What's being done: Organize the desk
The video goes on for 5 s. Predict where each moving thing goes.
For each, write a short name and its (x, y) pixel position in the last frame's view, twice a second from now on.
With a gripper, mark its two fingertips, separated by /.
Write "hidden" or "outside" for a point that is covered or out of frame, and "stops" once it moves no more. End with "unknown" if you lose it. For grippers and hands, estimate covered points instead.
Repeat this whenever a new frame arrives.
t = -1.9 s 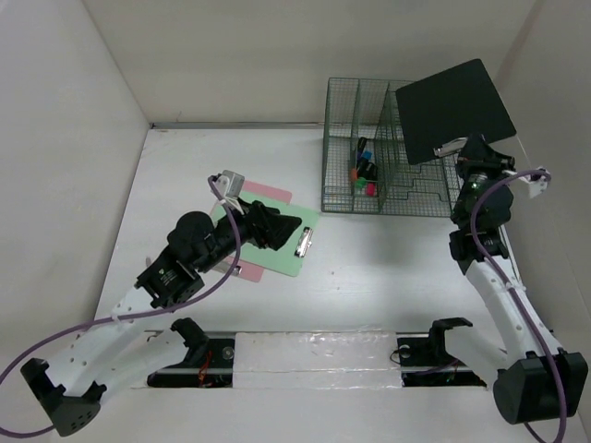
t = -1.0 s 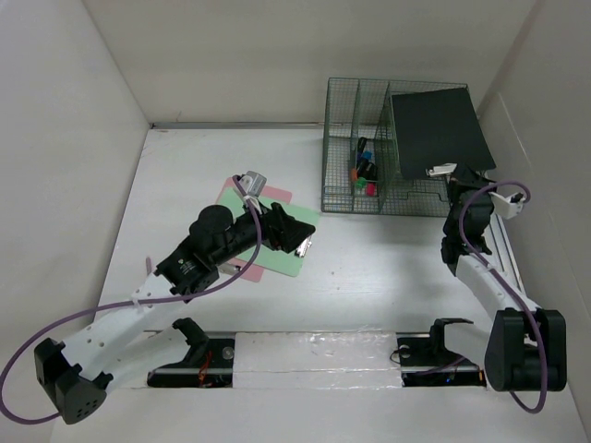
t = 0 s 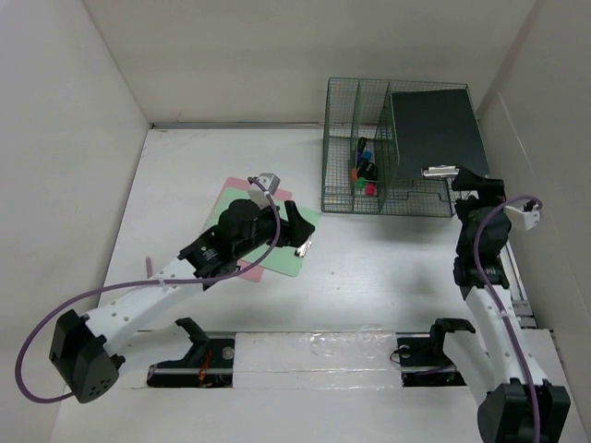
green clipboard: (260, 229) (260, 229) (260, 229) (259, 230) (258, 233) (265, 235) (269, 237) (267, 236) (271, 200) (329, 132) (439, 114)
robot's left gripper: (290, 223)/(313, 227) (286, 248)/(314, 253) (292, 241)/(316, 246) (305, 240)/(309, 242) (303, 242)/(309, 244) (307, 243)/(313, 245) (309, 245)/(314, 247) (306, 246)/(312, 247) (267, 231)/(298, 236) (253, 223)/(283, 223) (271, 230)/(302, 234)
robot's right gripper: (465, 168)/(472, 194) (463, 189)/(476, 208) (438, 215)/(444, 220) (432, 210)/(445, 219) (395, 214)/(413, 222) (322, 232)/(343, 229) (309, 227)/(326, 229) (301, 231)/(305, 232) (291, 204)/(292, 204) (369, 115)/(371, 116) (468, 145)/(469, 147)

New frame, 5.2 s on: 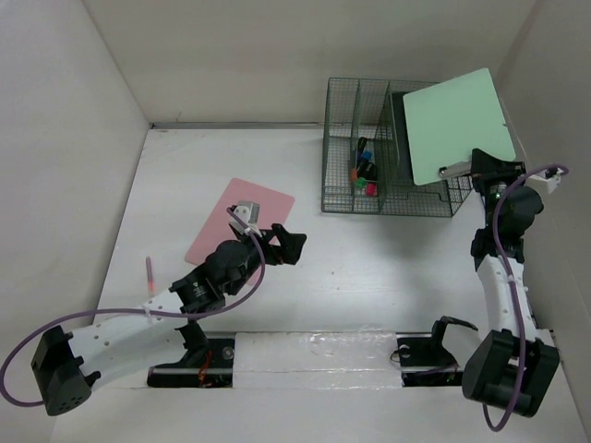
green clipboard: (457, 126) (444, 130) (440, 130) (443, 139) (441, 136) (439, 130) stops
pink clipboard: (242, 230) (242, 230) (242, 230) (242, 230) (242, 230) (242, 230) (242, 230) (242, 230) (242, 228) (241, 219) (238, 214)
robot's left gripper: (274, 230)/(305, 234) (276, 232)/(307, 237) (277, 233)/(307, 237) (274, 229)/(302, 232) (274, 226)/(301, 228) (279, 228)/(305, 230) (273, 239)/(285, 238) (242, 252)/(246, 249) (226, 266)/(233, 259) (237, 258)/(244, 252) (274, 232)/(281, 227)
robot's right gripper: (475, 149)/(476, 151) (463, 150)/(463, 152) (455, 149)/(457, 154) (460, 153)/(474, 176) (454, 152)/(472, 172) (451, 175)/(471, 197) (460, 190)/(460, 190) (420, 206)/(420, 206) (392, 215)/(392, 215) (390, 215)/(390, 215) (387, 212)/(387, 212)

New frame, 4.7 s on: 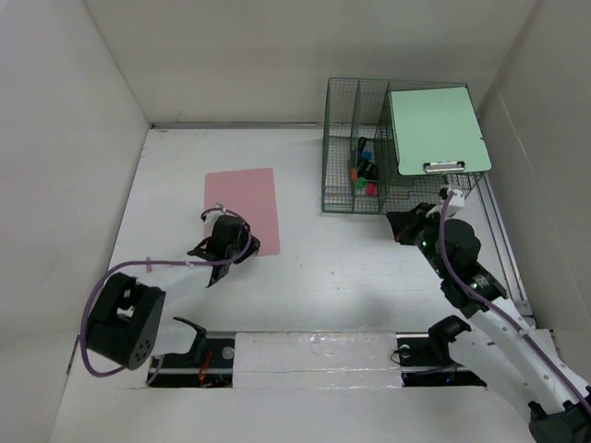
pink clipboard: (241, 212) (237, 216) (236, 220) (236, 220) (238, 221) (241, 228) (246, 233) (254, 232) (262, 234) (266, 228) (297, 171)
robot's left gripper: (250, 247)/(257, 241) (281, 231)/(290, 226) (267, 221)/(286, 215) (261, 234)/(282, 231) (273, 234)/(294, 236) (287, 232)/(291, 233) (287, 241)/(293, 242) (297, 240)/(302, 241) (301, 239)/(306, 240) (296, 234)/(305, 236) (271, 212)/(293, 215)
robot's right gripper: (388, 212)/(388, 212) (388, 211)/(388, 211) (383, 211)/(384, 211) (375, 213)/(380, 214) (371, 212)/(375, 212) (370, 208)/(384, 209) (347, 216)/(370, 218) (311, 223)/(331, 222) (297, 229)/(309, 229) (297, 223)/(299, 223) (320, 175)/(322, 174)

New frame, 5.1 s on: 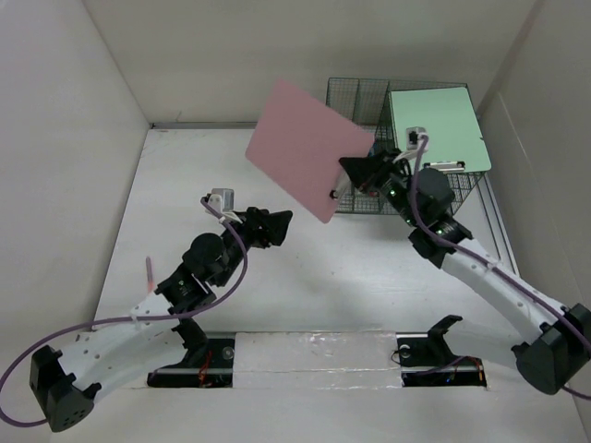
pink clipboard: (308, 150) (414, 106) (436, 120) (445, 126) (451, 130) (445, 129) (442, 133) (443, 134) (441, 127) stops
robot's left gripper: (268, 209)/(290, 211) (274, 213)/(296, 213) (282, 217)/(304, 219) (285, 219)/(307, 222) (287, 219)/(309, 222) (288, 219)/(310, 222) (288, 219)/(311, 222) (288, 217)/(315, 220) stops
robot's right gripper: (341, 157)/(343, 157) (440, 126)/(442, 127) (468, 139)/(469, 140) (471, 146)/(472, 148) (478, 160)/(478, 162) (460, 152)/(459, 155) (458, 127)/(461, 153) (469, 140)/(480, 168) (442, 132)/(466, 156) (453, 144)/(482, 161) (452, 154)/(452, 154)

